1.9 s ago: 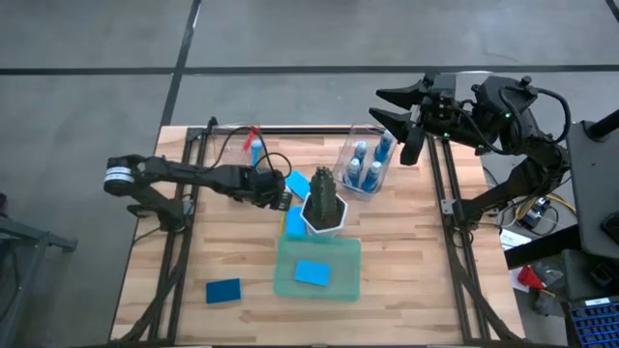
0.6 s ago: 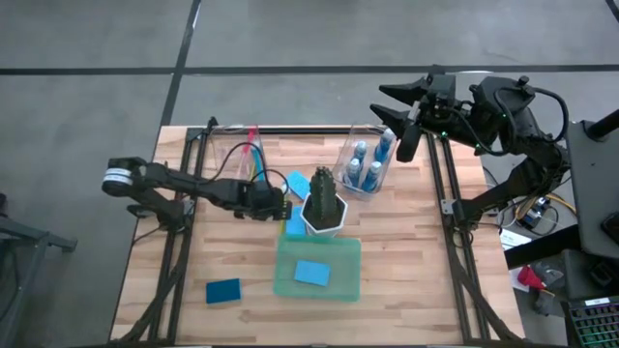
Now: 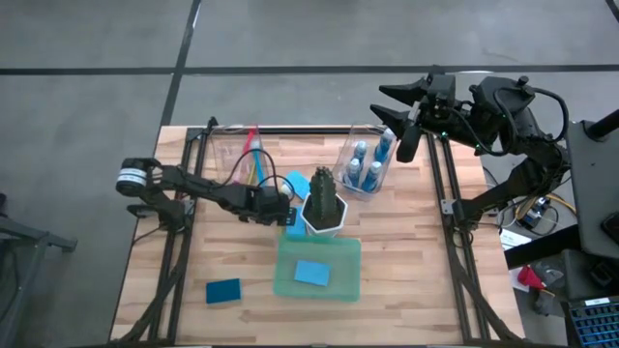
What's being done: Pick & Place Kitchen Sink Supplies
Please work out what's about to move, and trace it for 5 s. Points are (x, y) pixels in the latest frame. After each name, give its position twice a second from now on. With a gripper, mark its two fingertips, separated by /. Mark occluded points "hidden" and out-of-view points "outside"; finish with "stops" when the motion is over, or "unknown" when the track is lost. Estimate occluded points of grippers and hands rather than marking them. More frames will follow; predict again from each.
yellow dish brush: (283, 210) (280, 208) (277, 205) (265, 186) (242, 155) (241, 156) (246, 162) stops
robot's left gripper: (276, 218)/(286, 219) (280, 215)/(281, 216) (277, 215)/(277, 215) (270, 192)/(270, 192) (237, 154)/(238, 154) (239, 159)/(240, 159) (242, 168)/(244, 169) (246, 169)/(254, 170) (253, 204)/(256, 208) (237, 262)/(239, 269) (228, 273)/(230, 282)

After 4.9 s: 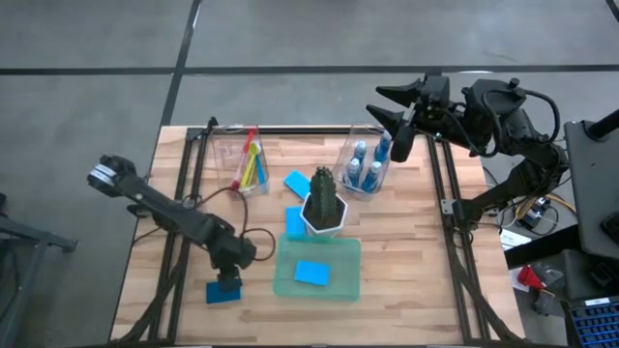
dark blue sponge: (223, 291) (223, 291) (224, 290) (225, 290) (235, 287) (246, 283) (256, 280) (262, 279) (268, 279) (276, 285) (289, 284)
robot's left gripper: (228, 273)/(230, 282) (227, 277)/(229, 286) (223, 277)/(226, 286) (227, 281)/(227, 281) (228, 286)/(228, 286) (231, 284)/(231, 284) (259, 257)/(259, 257) (268, 251)/(268, 251) (263, 266)/(263, 266) (273, 275)/(273, 275) (286, 275)/(286, 275)
robot's right gripper: (366, 107)/(375, 92) (366, 107)/(375, 92) (367, 107)/(375, 91) (367, 106)/(376, 90) (367, 107)/(376, 92) (367, 107)/(375, 92) (364, 126)/(370, 111) (366, 191)/(367, 179) (346, 258)/(351, 252) (311, 275)/(317, 272) (300, 279)/(307, 276)

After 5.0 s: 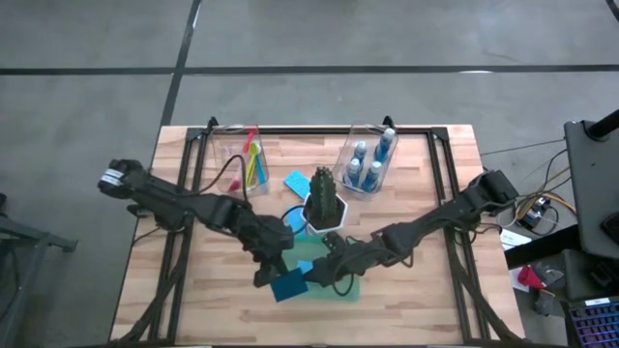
dark blue sponge: (289, 284) (291, 283) (293, 281) (294, 283) (302, 278) (312, 265) (311, 268) (309, 270) (308, 274) stops
robot's left gripper: (286, 275)/(286, 275) (289, 272)/(289, 272) (290, 269)/(290, 269) (295, 263)/(295, 263) (287, 246)/(287, 251) (266, 214)/(266, 218) (260, 210)/(259, 215) stops
robot's right gripper: (300, 279)/(307, 276) (300, 278)/(307, 276) (302, 275)/(304, 275) (305, 279)/(305, 279) (313, 278)/(313, 278) (322, 267)/(322, 267) (320, 273)/(320, 273) (317, 271)/(317, 271) (317, 274)/(317, 274) (316, 277)/(319, 278) (315, 280)/(322, 282)

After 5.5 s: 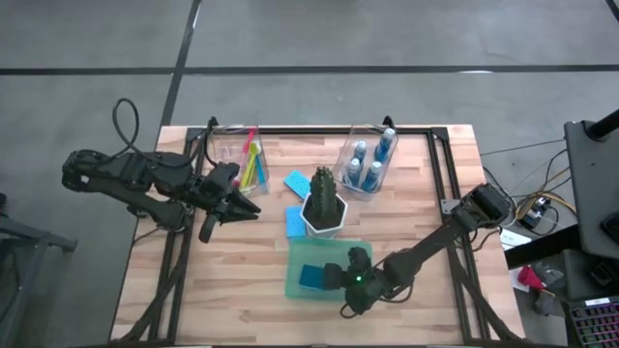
robot's left gripper: (260, 211)/(258, 216) (259, 211)/(258, 215) (257, 207)/(257, 219) (266, 208)/(265, 222) (279, 205)/(278, 217) (284, 206)/(284, 216) (272, 201)/(272, 211) (252, 200)/(253, 210) (278, 200)/(276, 210) (287, 201)/(285, 211) (290, 203)/(289, 212)
robot's right gripper: (325, 278)/(332, 279) (326, 273)/(332, 274) (328, 259)/(333, 259) (332, 259)/(336, 258) stops

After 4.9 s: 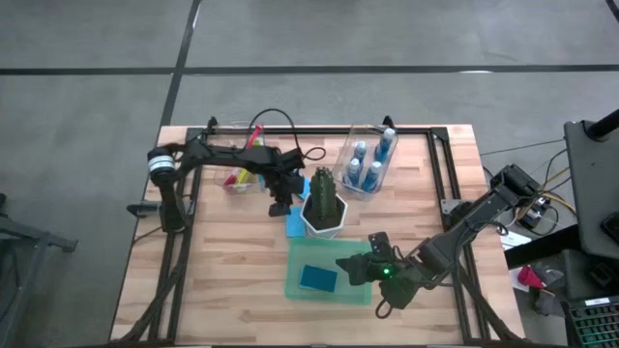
light blue sponge: (296, 221) (290, 220) (285, 218) (278, 210) (272, 200) (263, 174) (257, 168) (261, 173) (265, 180) stops
robot's left gripper: (291, 203)/(289, 212) (289, 203)/(289, 211) (284, 208)/(284, 208) (272, 206)/(272, 206) (266, 196)/(266, 196) (253, 169)/(253, 169) (247, 159)/(247, 159) (244, 158)/(244, 158) (255, 166)/(255, 166) stops
robot's right gripper: (336, 261)/(339, 261) (337, 261)/(339, 261) (338, 260)/(340, 260) (338, 260)/(341, 260) (332, 262)/(335, 261) (325, 244)/(329, 242) (307, 235)/(316, 228) (296, 220)/(308, 210) (280, 219)/(296, 207) (267, 208)/(284, 197) (265, 200)/(282, 190)

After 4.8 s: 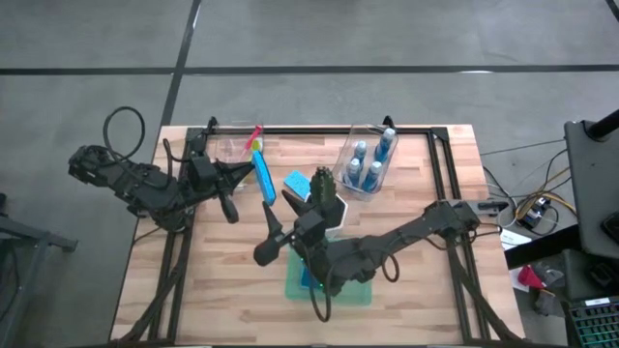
light blue sponge: (264, 178) (266, 177) (270, 176) (278, 183) (289, 230) (308, 267) (293, 296) (281, 300) (299, 284) (315, 273) (317, 272)
robot's left gripper: (255, 164)/(255, 164) (254, 164)/(254, 164) (255, 166)/(255, 166) (246, 157)/(250, 166) (247, 168)/(249, 182) (247, 171)/(248, 186) (248, 177)/(248, 192) (248, 178)/(248, 193) (249, 182)/(248, 196) stops
robot's right gripper: (265, 201)/(282, 191) (266, 195)/(279, 188) (275, 187)/(278, 185) (287, 194)/(289, 193) (310, 229)/(312, 227) (319, 279)/(320, 278) (317, 289)/(317, 289) (277, 302)/(277, 302) (310, 285)/(310, 285) (324, 271)/(325, 271) (326, 269)/(327, 269)

